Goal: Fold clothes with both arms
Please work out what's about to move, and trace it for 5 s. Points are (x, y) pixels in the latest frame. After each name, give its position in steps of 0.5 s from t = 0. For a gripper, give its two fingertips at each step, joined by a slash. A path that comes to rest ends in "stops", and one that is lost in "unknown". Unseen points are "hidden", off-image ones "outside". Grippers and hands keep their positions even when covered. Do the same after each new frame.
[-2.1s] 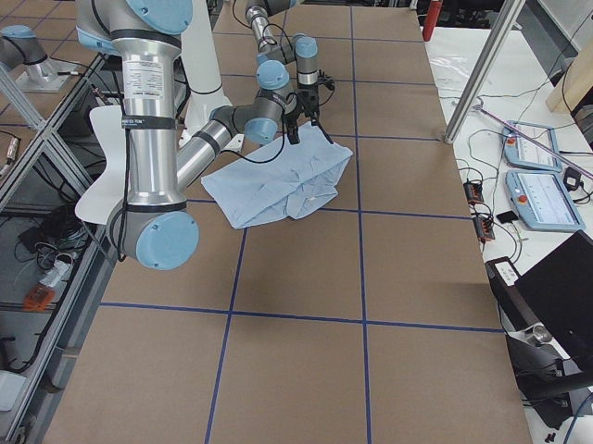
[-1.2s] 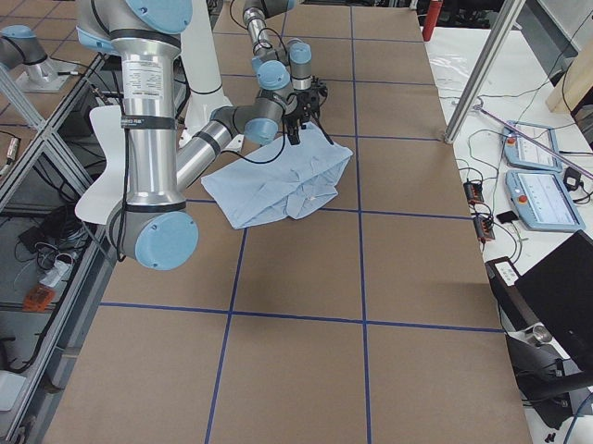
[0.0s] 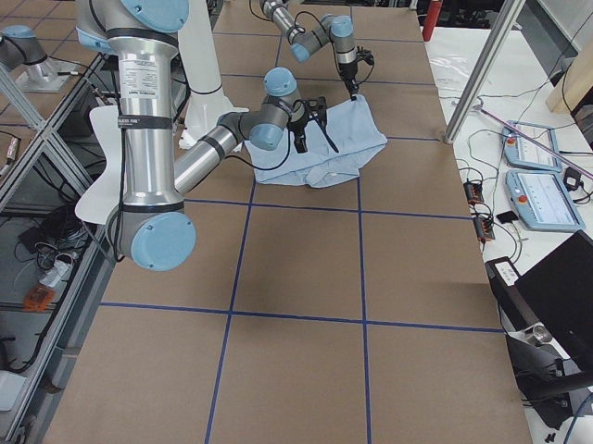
light blue shirt: (320, 146) (334, 142) (337, 141) stops
robot's left gripper: (352, 101)/(352, 101) (376, 108)/(376, 108) (388, 111)/(388, 111) (393, 102)/(397, 107) (385, 84)/(390, 91) (365, 62)/(369, 68) (356, 57)/(360, 63) (355, 58)/(359, 64) (355, 60)/(359, 67) (352, 63)/(356, 69) (347, 69)/(352, 75)
robot's right gripper: (304, 127)/(305, 150) (305, 128)/(306, 151) (305, 129)/(306, 152) (306, 132)/(306, 155) (306, 133)/(308, 154) (300, 128)/(303, 144) (289, 139)/(295, 152) (286, 141)/(292, 153) (285, 144)/(290, 155) (288, 147)/(295, 159) (289, 166)/(295, 178)

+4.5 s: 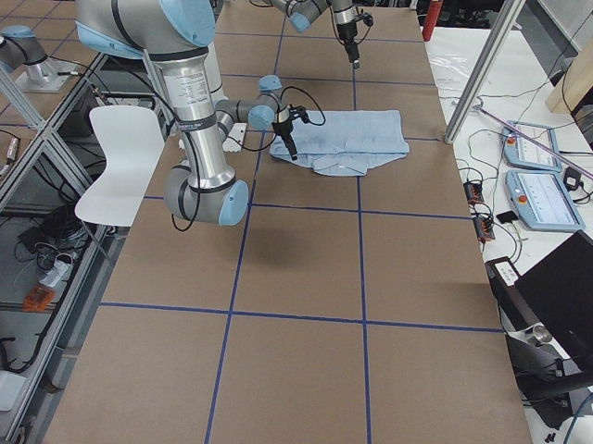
robot's left gripper: (352, 63)/(356, 70) (347, 69)/(351, 75) (346, 70)/(350, 76) (346, 71)/(350, 77) (347, 74)/(351, 79) (347, 74)/(351, 79) (347, 74)/(351, 79) (346, 74)/(350, 80) (339, 79)/(343, 85) (312, 98)/(317, 104) (287, 104)/(292, 113)
robot's right gripper: (288, 148)/(295, 160) (288, 168)/(295, 180) (297, 167)/(304, 179) (316, 144)/(324, 156) (325, 143)/(333, 153) (323, 152)/(332, 161) (325, 158)/(334, 168) (347, 173)/(357, 185) (349, 168)/(359, 183) (334, 156)/(341, 174) (323, 153)/(329, 172)

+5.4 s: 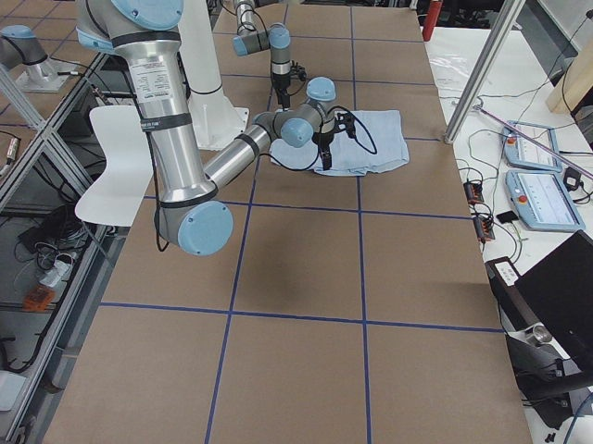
robot's right gripper: (321, 150)/(326, 169) (320, 147)/(325, 166) (320, 147)/(325, 166) (320, 146)/(325, 166) (320, 147)/(325, 166) (320, 147)/(325, 166) (319, 145)/(323, 164) (304, 131)/(299, 149) (286, 136)/(276, 151) (281, 143)/(269, 156) (282, 144)/(270, 157)

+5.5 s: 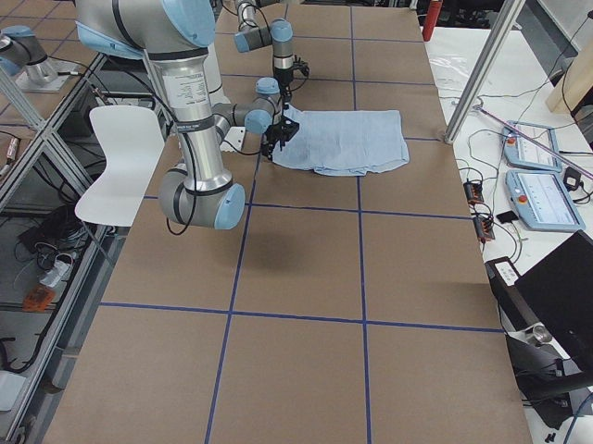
light blue shirt: (340, 142) (340, 142) (340, 142) (341, 142) (341, 141) (341, 141) (331, 139) (320, 138) (315, 137) (322, 137) (328, 138)
robot's left gripper: (286, 109)/(286, 109) (286, 110)/(286, 110) (286, 110)/(286, 110) (286, 110)/(286, 110) (286, 110)/(286, 110) (285, 108)/(285, 108) (275, 95)/(276, 95) (260, 84)/(260, 84) (273, 81)/(273, 82) (310, 83)/(310, 83) (330, 93)/(330, 93)
robot's right gripper: (282, 147)/(271, 160) (283, 147)/(272, 160) (282, 150)/(274, 159) (281, 151)/(275, 157) (279, 151)/(279, 151) (282, 143)/(281, 144) (275, 135)/(274, 135) (252, 121)/(252, 121) (273, 120)/(272, 121) (306, 123)/(305, 123) (328, 129)/(328, 129)

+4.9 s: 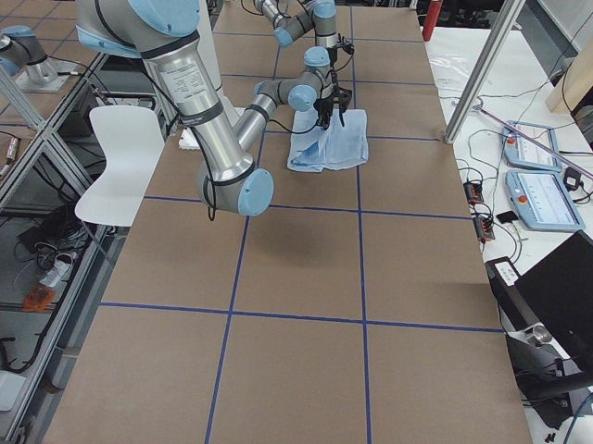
robot's left gripper: (329, 93)/(329, 93) (336, 94)/(337, 94) (340, 98)/(340, 98) (345, 97)/(345, 97) (346, 96)/(348, 99) (351, 86)/(358, 93) (366, 60)/(370, 67) (377, 17)/(375, 27) outside outside outside/(339, 0)
robot's right gripper: (326, 128)/(325, 129) (344, 130)/(343, 131) (349, 131)/(348, 131) (352, 133)/(351, 133) (354, 132)/(352, 136) (357, 122)/(351, 138) (369, 139)/(367, 157) (379, 187)/(386, 206) (367, 238)/(381, 263) (344, 269)/(356, 299) (335, 283)/(340, 315)

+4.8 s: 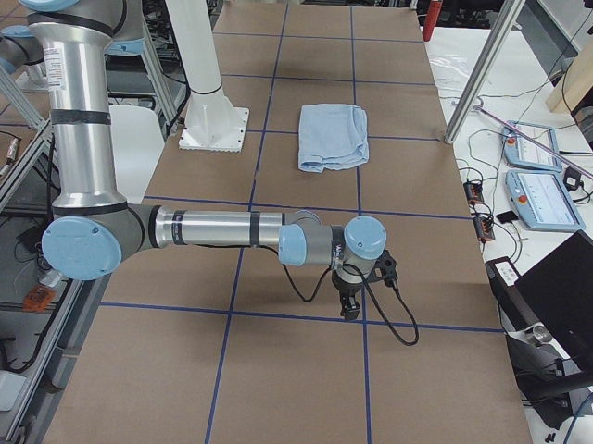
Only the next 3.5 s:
robot's right gripper: (336, 281)/(344, 313) (334, 286)/(335, 319) stops

